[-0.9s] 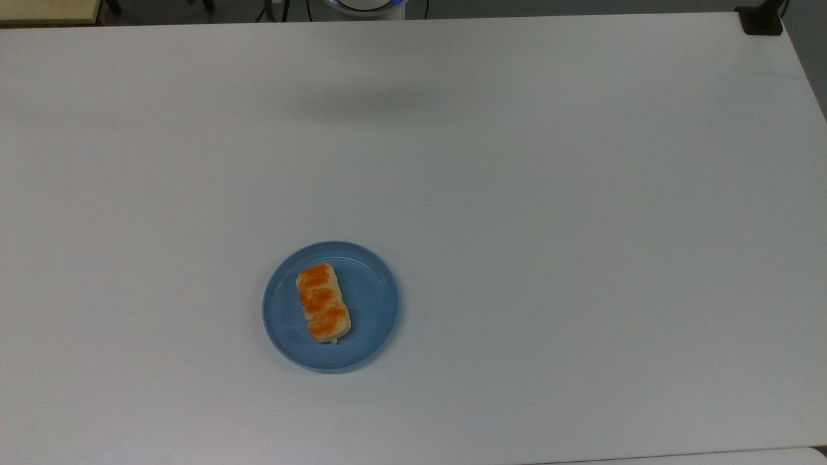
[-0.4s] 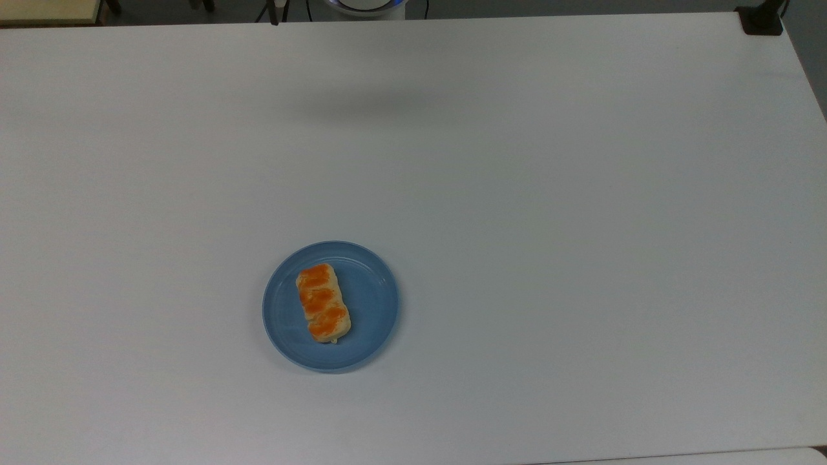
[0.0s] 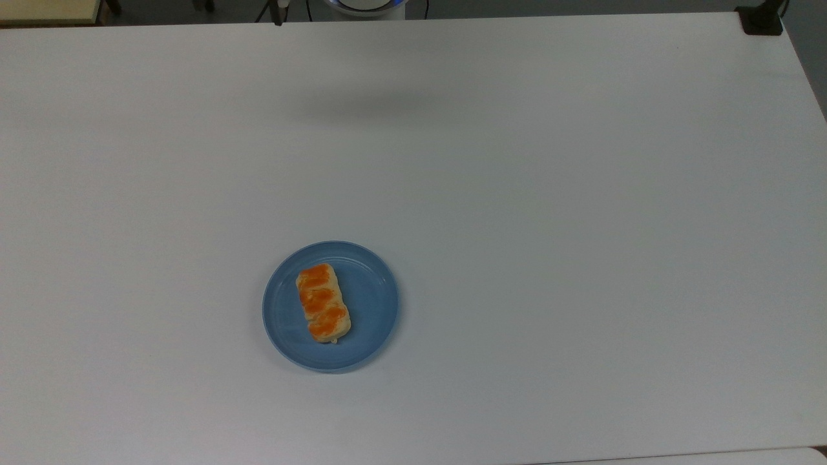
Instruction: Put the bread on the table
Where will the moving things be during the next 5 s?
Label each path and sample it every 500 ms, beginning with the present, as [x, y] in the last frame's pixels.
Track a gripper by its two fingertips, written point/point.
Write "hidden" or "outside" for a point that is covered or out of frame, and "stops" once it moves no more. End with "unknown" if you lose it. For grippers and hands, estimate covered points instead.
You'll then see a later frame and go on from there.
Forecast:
golden-brown bread roll: [323, 304] [323, 304] [323, 304] [323, 304] [323, 304] [324, 305] [317, 288] [314, 167] [338, 158] [346, 180] [344, 185]
gripper: [206, 9]/[277, 21] [211, 20]/[281, 32] [205, 107]/[273, 119] [246, 225]/[310, 233] [290, 272]/[350, 274] [305, 288]/[340, 289] [312, 287]/[322, 287] [304, 143]/[311, 143] [333, 134]/[340, 133] [341, 166]/[348, 166] [322, 167]/[370, 171]

